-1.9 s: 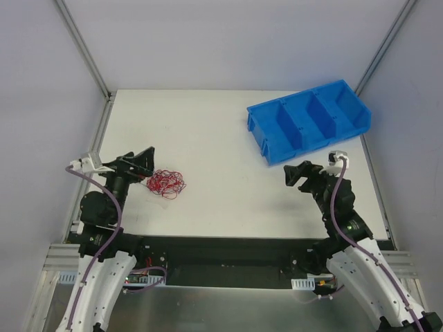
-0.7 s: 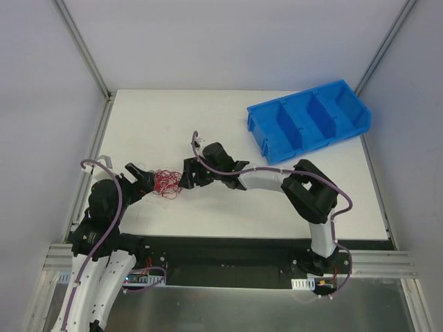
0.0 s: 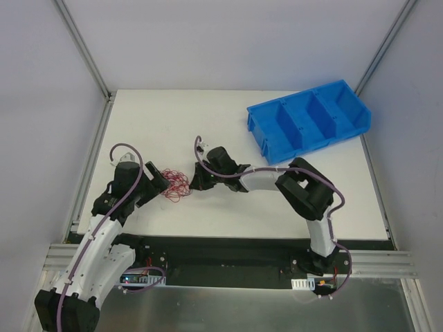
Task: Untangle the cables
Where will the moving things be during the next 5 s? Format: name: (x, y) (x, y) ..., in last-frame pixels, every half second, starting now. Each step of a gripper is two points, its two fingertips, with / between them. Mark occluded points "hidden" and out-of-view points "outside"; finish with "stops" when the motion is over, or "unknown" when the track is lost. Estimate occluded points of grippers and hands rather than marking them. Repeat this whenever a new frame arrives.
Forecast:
tangled red cable bundle: (175, 185) (196, 185) (205, 185) (206, 185) (206, 179) (191, 180) (184, 180) stops
thin white cable: hidden (204, 201) (204, 201) (207, 205) (233, 185) (279, 162) (300, 141) (297, 124) (286, 128) (280, 135) hidden
thin red cable: (175, 185) (196, 185) (205, 185) (206, 185) (206, 179) (190, 180) (183, 180) stops
thin dark cable: hidden (190, 183) hidden (186, 186) (186, 183) (170, 187) (163, 188) stops
robot's left gripper: (151, 194)/(169, 182) (175, 194)/(187, 186) (189, 191)/(201, 186) (197, 186)/(209, 182) (192, 183)/(197, 180) (170, 183)/(176, 179) (170, 178)/(185, 170) (175, 172)/(191, 167) (176, 174)/(192, 168) (173, 176)/(188, 169) (166, 179)/(178, 172)
robot's right gripper: (190, 187)/(190, 187) (222, 183)/(230, 180) (204, 206)/(211, 202) (209, 208)/(209, 208) (244, 187)/(244, 187) (303, 164)/(303, 164) (304, 142)/(304, 142) (305, 106)/(305, 106) (296, 97)/(296, 97) (283, 121)/(283, 121) (274, 126)/(286, 126)

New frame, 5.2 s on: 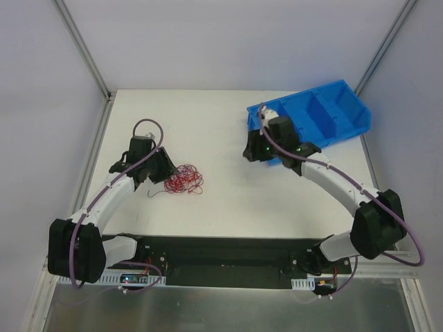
tangled red cable bundle: (184, 180) (184, 180) (184, 183) (186, 188) (189, 186) (190, 185) (193, 185) stops
thin red cable: (183, 180) (183, 180) (182, 180) (179, 172) (158, 143) (124, 126) (127, 118) (142, 120) (142, 122) (151, 122) (169, 124)
thin dark cable: (163, 188) (163, 188) (166, 189) (170, 191) (176, 189) (178, 188) (176, 190) stops
robot's left gripper: (170, 176)/(178, 171) (174, 171)/(176, 170) (174, 162)/(175, 162) (178, 155)/(179, 155) (141, 101)/(142, 102) (90, 65)/(91, 66) (65, 54)/(66, 54) (117, 60)/(118, 60) (107, 69)/(108, 69) (108, 70)/(109, 70) (110, 73)/(111, 73)
robot's right gripper: (245, 154)/(255, 152) (231, 190)/(240, 186) (208, 179)/(217, 177) (176, 180)/(184, 180) (182, 180)/(190, 179) (180, 178)/(190, 176) (185, 178)/(198, 174) (184, 165)/(194, 148) (158, 176)/(164, 170) (156, 179)/(163, 170) (148, 161)/(148, 161)

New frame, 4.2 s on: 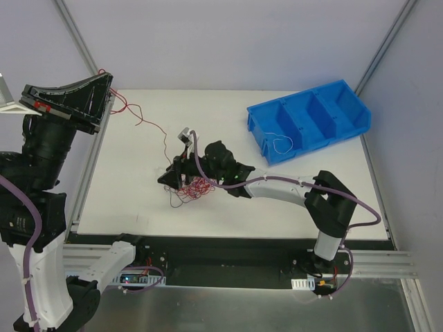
thin red cable: (142, 121) (160, 123) (177, 125) (208, 140) (261, 199) (261, 200) (258, 200) (255, 201) (256, 200) (258, 199) (268, 192)
robot's left gripper: (109, 70)/(110, 70) (107, 71)/(108, 71) (118, 76)/(119, 76) (187, 105)/(188, 105) (249, 188)/(250, 188) (223, 178)/(238, 179) (190, 171)/(208, 172) (192, 176)/(210, 177) (190, 178)/(208, 181) (190, 179)/(208, 183) (172, 157)/(194, 165)
robot's right gripper: (158, 179)/(166, 170) (154, 172)/(155, 171) (146, 123)/(146, 123) (219, 150)/(219, 150) (273, 194)/(273, 194) (271, 192)/(271, 192) (243, 196)/(262, 187) (240, 186)/(261, 178) (251, 193)/(271, 185) (255, 197)/(271, 190) (265, 192)/(265, 192)

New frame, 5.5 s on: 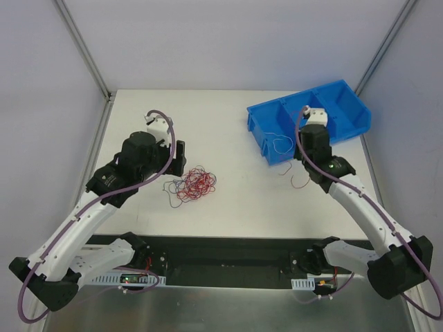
thin red cable: (296, 169) (339, 87) (312, 120) (310, 126) stops
robot's left gripper: (160, 153)/(185, 160) (160, 160)/(183, 166) (160, 159)/(183, 166) (162, 160)/(184, 166) (162, 161)/(184, 167) (162, 162)/(184, 167) (165, 165)/(181, 168) (168, 168)/(183, 170) (168, 168)/(187, 171) (168, 168)/(188, 171) (177, 166)/(197, 167)
robot's right gripper: (301, 145)/(301, 145) (339, 98)/(339, 98) (313, 116)/(313, 116) (313, 119)/(313, 119) (312, 123)/(314, 123) (306, 114)/(321, 114) (226, 150)/(237, 144) (203, 175)/(208, 170) (201, 172)/(204, 168) (204, 172)/(204, 172) (200, 158)/(200, 158)

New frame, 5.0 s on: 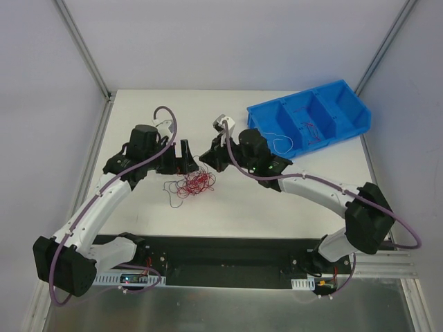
tangled red cable bundle: (196, 183) (204, 181) (228, 209) (239, 219) (240, 216) (242, 215) (246, 215) stops
thin dark cable: (198, 175) (203, 168) (228, 168) (237, 159) (242, 130) (266, 114) (305, 126) (336, 123) (353, 87) (350, 88) (342, 96)
thin dark cable: (174, 191) (178, 192) (195, 210) (201, 217) stops
robot's left gripper: (178, 166)/(198, 167) (179, 170)/(198, 165) (176, 181)/(195, 173) (207, 187)/(221, 190) (234, 186)/(251, 188) (194, 168)/(211, 160) (190, 147)/(209, 145) (189, 130)/(210, 136) (186, 139)/(207, 146) (188, 146)/(208, 153) (189, 149)/(209, 155)
robot's right gripper: (200, 158)/(200, 158) (204, 154)/(204, 154) (243, 130)/(243, 130) (240, 120)/(240, 120) (248, 100)/(248, 100) (288, 72)/(288, 72) (315, 100)/(315, 100) (362, 87)/(362, 87) (383, 60)/(383, 60) (375, 59)/(375, 59) (355, 81)/(355, 81)

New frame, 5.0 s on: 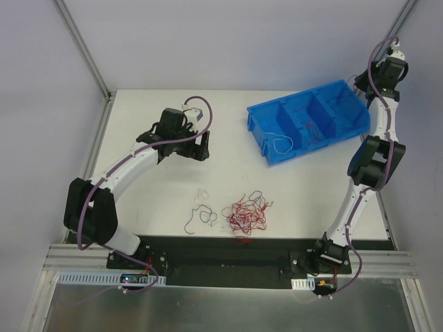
tangled red cable bundle: (246, 215) (246, 215) (246, 215) (246, 215) (246, 215) (246, 215) (246, 215) (246, 215) (242, 213) (226, 187) (230, 181)
thin dark cable: (343, 95) (341, 106) (342, 110) (344, 114) stops
thin dark cable: (201, 217) (201, 217) (201, 217) (201, 217) (201, 217) (201, 217) (201, 217) (201, 217) (201, 211) (209, 180) (216, 173)
thin white cable: (204, 202) (204, 202) (204, 202) (204, 202) (204, 202) (204, 202) (204, 202) (204, 202) (206, 190) (196, 130) (201, 124)
robot's left gripper: (189, 149)/(209, 155) (196, 149)/(215, 155) (214, 152)/(233, 166) (203, 146)/(222, 153) (209, 157)/(226, 160) (218, 175)/(234, 179) (186, 178)/(201, 179) (197, 193)/(204, 194) (197, 172)/(198, 173) (179, 102)/(180, 103) (188, 99)/(189, 99)
robot's right gripper: (358, 78)/(358, 78) (340, 93)/(354, 99) (328, 122)/(345, 132) (275, 194)/(289, 198) (252, 194)/(265, 194) (260, 194)/(275, 193) (264, 198)/(279, 198) (257, 198)/(270, 196) (246, 210)/(253, 210) (238, 177)/(241, 177) (236, 157)/(252, 152)

